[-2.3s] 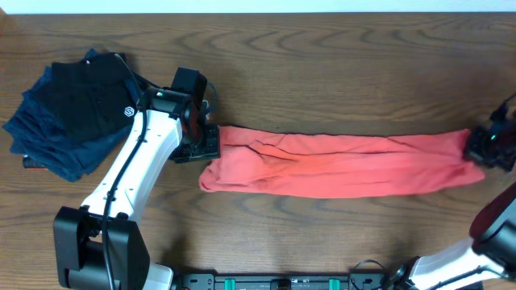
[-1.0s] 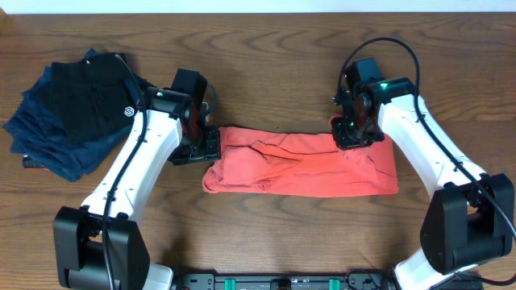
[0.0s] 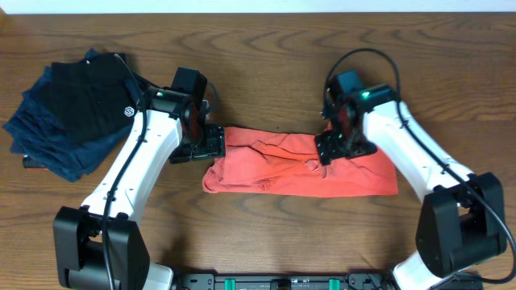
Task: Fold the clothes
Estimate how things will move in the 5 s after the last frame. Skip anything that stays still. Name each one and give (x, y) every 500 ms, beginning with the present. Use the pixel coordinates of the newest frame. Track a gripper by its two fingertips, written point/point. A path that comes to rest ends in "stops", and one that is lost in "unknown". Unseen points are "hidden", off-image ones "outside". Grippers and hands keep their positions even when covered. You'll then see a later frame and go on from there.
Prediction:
red T-shirt: (303, 164) (302, 164) (298, 169) (298, 169) (298, 169) (272, 164) (246, 158) (252, 159) (264, 160) (264, 160) (270, 157)
robot's left gripper: (192, 157)/(221, 154) (192, 157)/(221, 154) (192, 157)/(221, 154) (190, 154)/(224, 151) (200, 149)/(234, 152) (227, 166)/(228, 166) (163, 138)/(165, 138) (254, 139)/(256, 139) (268, 142)/(291, 148) (185, 102)/(214, 99) (207, 137)/(233, 133)
robot's right gripper: (320, 161)/(350, 154) (331, 175)/(331, 175) (312, 187)/(316, 186) (310, 182)/(326, 176) (329, 150)/(370, 142) (347, 143)/(390, 141) (391, 139)/(436, 145) (394, 141)/(440, 148) (387, 140)/(431, 145) (310, 144)/(328, 134) (266, 177)/(281, 169)

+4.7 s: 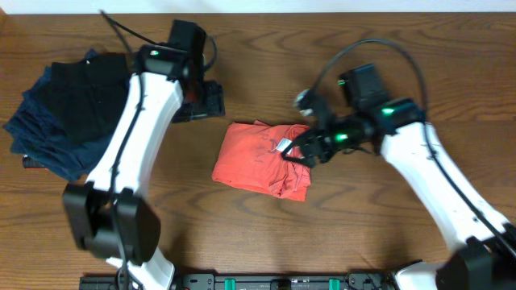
red T-shirt: (264, 160) (279, 151) (307, 134) (314, 128) (315, 128) (315, 128) (315, 128) (315, 128) (310, 124) (273, 90) (165, 63)
robot's left gripper: (192, 115)/(220, 112) (214, 149)/(239, 144) (224, 188)/(245, 185) (239, 78)/(266, 78) (262, 112)/(285, 113) (245, 173)/(261, 172) (249, 104)/(281, 109) (273, 95)/(300, 102) (304, 107)/(319, 109) (293, 92)/(295, 92) (142, 29)/(144, 28)
robot's right gripper: (280, 157)/(295, 144) (284, 184)/(303, 178) (326, 137)/(353, 131) (338, 121)/(369, 114) (317, 148)/(338, 143) (339, 132)/(363, 130) (349, 105)/(378, 103) (385, 115)/(428, 115) (390, 130)/(435, 129) stops

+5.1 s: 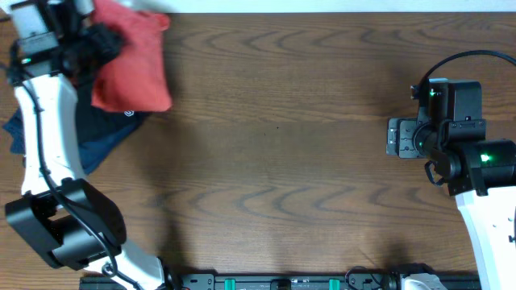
red T-shirt: (129, 56) (111, 75) (92, 94) (89, 98) stops
robot's left gripper: (112, 42)/(114, 41) (38, 90)/(65, 63) (103, 63)/(133, 46) (197, 99)/(235, 101) (171, 100)/(217, 106) (152, 152)/(199, 157) (152, 162)/(199, 167) stops
robot's right gripper: (391, 130)/(435, 129) (391, 130)/(435, 129) (380, 109)/(428, 108) (360, 104)/(403, 101) (392, 123)/(445, 121) (393, 192)/(443, 193) (393, 194)/(443, 195) (388, 196)/(436, 196) (371, 164)/(416, 159) stops

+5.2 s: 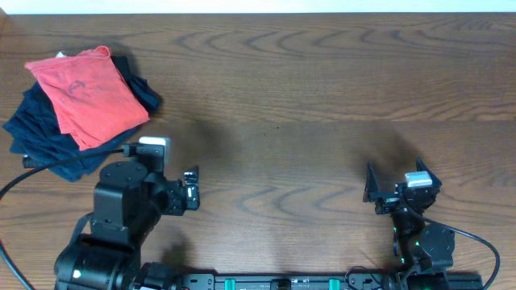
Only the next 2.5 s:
robot's left gripper: (149, 165)/(196, 169) (130, 186)/(175, 181) (138, 165)/(180, 161) stops

